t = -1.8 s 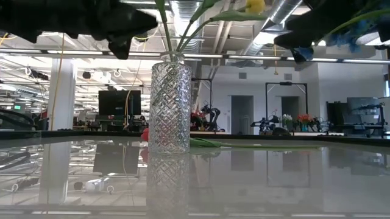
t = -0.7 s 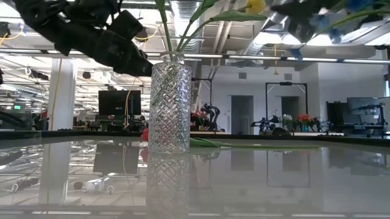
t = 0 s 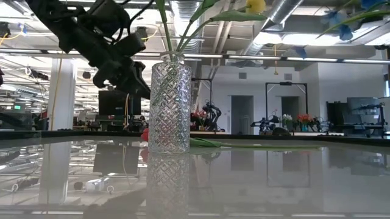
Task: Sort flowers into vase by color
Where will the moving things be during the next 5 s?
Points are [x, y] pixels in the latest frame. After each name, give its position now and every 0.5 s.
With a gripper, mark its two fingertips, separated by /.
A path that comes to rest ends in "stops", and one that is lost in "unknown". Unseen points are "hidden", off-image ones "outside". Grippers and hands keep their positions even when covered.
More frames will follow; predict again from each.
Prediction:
robot's left gripper: [154, 97]/[153, 97] [157, 110]/[156, 111] [170, 116]/[169, 117] [168, 118]/[167, 119] [166, 120]/[164, 121] [166, 119]/[165, 117] [161, 122]/[161, 120] [163, 120]/[162, 116] [163, 118]/[161, 113] stops
robot's right gripper: outside outside outside [271, 41]/[275, 51] [263, 94]/[262, 100] [252, 144]/[250, 145] [254, 142]/[251, 143] [259, 156]/[256, 154] [259, 145]/[258, 144] [252, 147]/[250, 144] [264, 165]/[261, 163]

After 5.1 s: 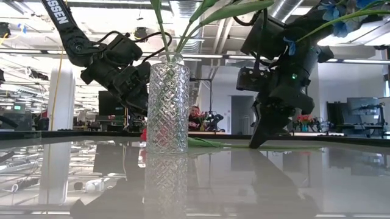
red tulip: [216, 144] [207, 112] [199, 80] [195, 52] [192, 29] [191, 29] [190, 29] [190, 29] [167, 25] [137, 21] [108, 16]
yellow tulip: [193, 31] [197, 31] [202, 30] [198, 29] [194, 29] stops
robot's left gripper: [164, 118]/[162, 113] [158, 90]/[159, 85] [150, 81]/[149, 73] [182, 56]/[182, 47] [193, 43]/[192, 33] [193, 43]/[192, 34] [193, 38]/[191, 28] [196, 31]/[195, 22] [196, 27]/[196, 27] [172, 13]/[171, 13] outside
robot's right gripper: [263, 164]/[263, 163] [257, 146]/[257, 146] [220, 97]/[220, 97] [198, 47]/[198, 47] [197, 45]/[197, 45] [197, 45]/[197, 45] [197, 42]/[197, 42] [197, 42]/[197, 42] [196, 38]/[197, 40] [201, 29]/[204, 43] [209, 35]/[212, 48]

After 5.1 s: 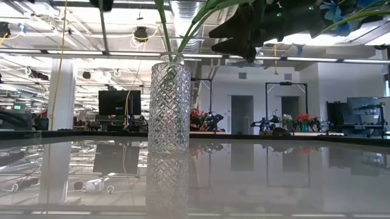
red tulip: [102, 15] [107, 10] hidden hidden [156, 11] [158, 18] [159, 25] [157, 28] [154, 30] [150, 31] [149, 32]
clear patterned glass vase: [169, 105] [169, 105] [169, 105] [169, 105] [169, 105] [169, 105] [169, 105] [167, 105] [162, 106] [157, 107] [155, 107]
yellow tulip: [193, 29] [193, 29] [193, 29] [193, 29] [193, 29] [193, 29] [193, 29] [189, 30] [184, 32] [178, 34] [176, 35]
robot's left gripper: outside outside outside outside outside outside outside outside [176, 30]/[176, 30] [164, 30]/[162, 26] [123, 27]/[121, 24]
robot's right gripper: [209, 36]/[212, 48] [210, 35]/[212, 48] [210, 36]/[212, 49] [210, 36]/[212, 49] [211, 38]/[213, 51] [210, 37]/[213, 51] [210, 37]/[213, 51] [210, 37]/[213, 50] [222, 17]/[222, 33] outside/[237, 13] [249, 18]/[249, 35]

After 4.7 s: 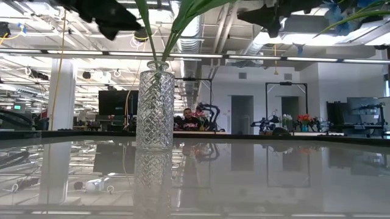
robot's left gripper: [143, 26]/[140, 21] [116, 35]/[114, 32] [106, 37]/[103, 33] [99, 35]/[96, 30] [100, 44]/[96, 38] [103, 57]/[100, 53] stops
robot's right gripper: outside/[237, 15] [256, 29]/[255, 44] [265, 67]/[264, 75] [278, 82]/[278, 83] [282, 84]/[282, 85] [285, 94]/[285, 94] stops

